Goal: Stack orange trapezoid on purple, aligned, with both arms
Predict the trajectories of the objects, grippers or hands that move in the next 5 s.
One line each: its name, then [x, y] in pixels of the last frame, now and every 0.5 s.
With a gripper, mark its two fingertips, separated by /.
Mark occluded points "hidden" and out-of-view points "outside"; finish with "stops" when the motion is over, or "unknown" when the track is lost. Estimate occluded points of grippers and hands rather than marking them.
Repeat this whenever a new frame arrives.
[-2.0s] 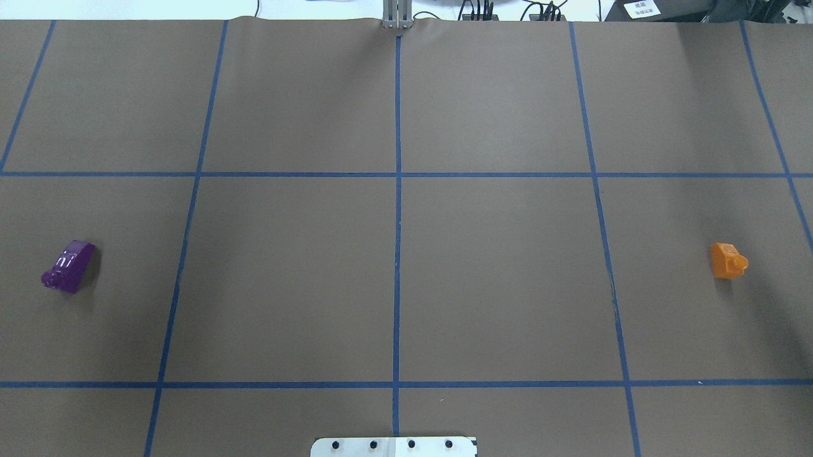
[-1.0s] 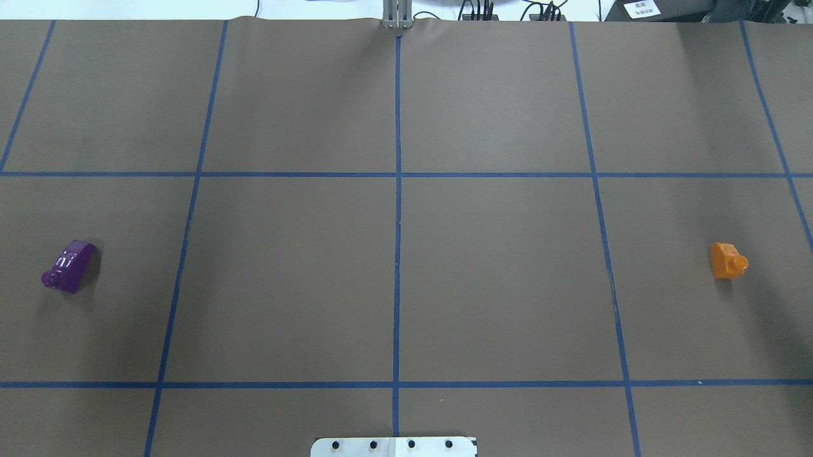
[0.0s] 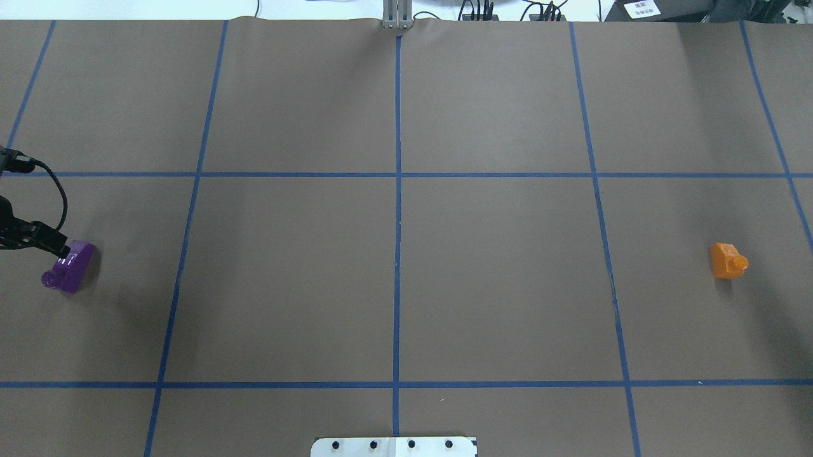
purple trapezoid block: [70, 265] [70, 265] [76, 264] [138, 235] [295, 253] [339, 252] [373, 249] [400, 249] stops
robot's left gripper: [19, 246]/[65, 255] [45, 271]/[85, 281] [67, 277]/[83, 281] [142, 248]/[160, 248] [291, 266]/[309, 264] [380, 271]/[398, 270] [396, 269]/[414, 269] [391, 260]/[409, 260] [390, 264]/[408, 264] [385, 257]/[422, 257] [385, 241]/[435, 239]
robot's right gripper: outside outside outside outside [786, 222]/outside [755, 227]/[798, 221] [751, 229]/[795, 223] [749, 232]/[792, 226] [743, 240]/[786, 233] [736, 248]/[778, 241] [710, 254]/[756, 250]

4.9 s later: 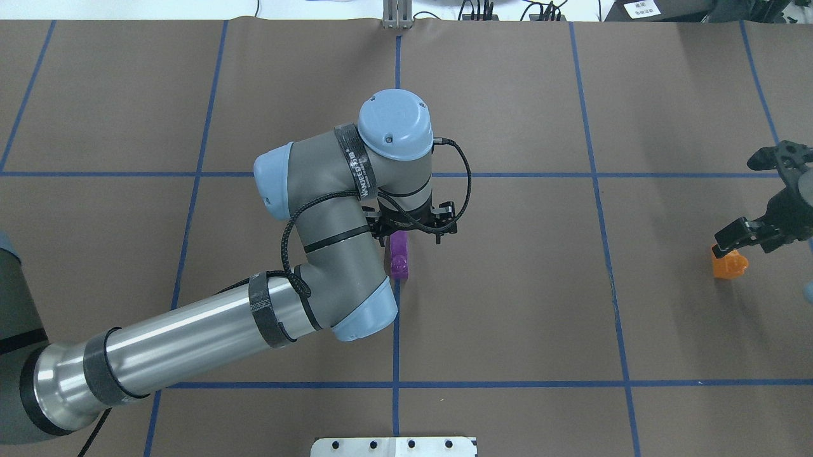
orange trapezoid block: [728, 261] [728, 261] [728, 261] [721, 256] [645, 222] [490, 240] [395, 264] [394, 258] [399, 255] stops
robot's left gripper: [385, 242]/[435, 240] [385, 241]/[435, 238] [385, 240]/[435, 237] [384, 238]/[434, 235] [335, 237]/[384, 236] [223, 252]/[273, 257] [180, 253]/[230, 261] stops
robot's right gripper: [716, 253]/[761, 248] [705, 257]/[752, 255] [706, 266]/[749, 264] [708, 266]/[725, 265] [634, 229]/[651, 230] [472, 245]/[491, 248] [386, 273]/[405, 274] [383, 268]/[402, 268] [390, 265]/[408, 264] stops

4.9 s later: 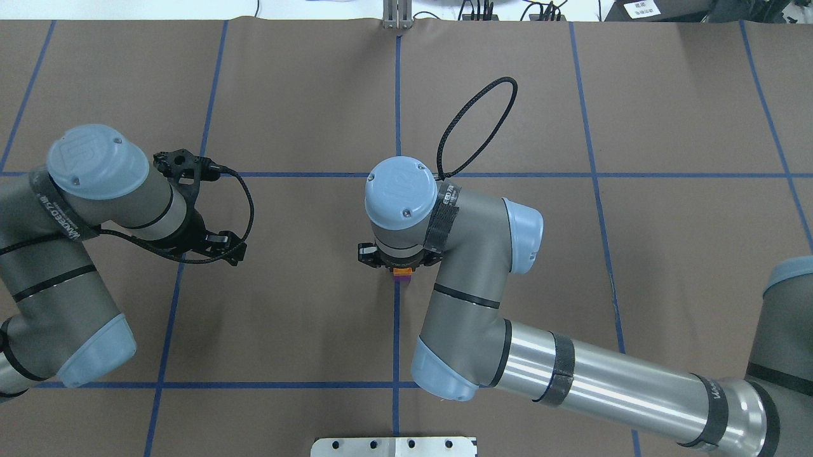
robot's left gripper: [185, 254]/[235, 261] [185, 254]/[235, 260] [185, 254]/[236, 261] [186, 255]/[237, 260] [187, 255]/[237, 260] [181, 254]/[232, 260] [133, 239]/[185, 249] [22, 189]/[71, 204] outside outside outside
robot's right gripper: [394, 268]/[412, 267] [397, 271]/[415, 269] [397, 272]/[415, 271] [395, 271]/[417, 270] [379, 260]/[429, 258] [461, 228]/[514, 234] [605, 206]/[659, 215] [765, 190]/outside outside outside outside

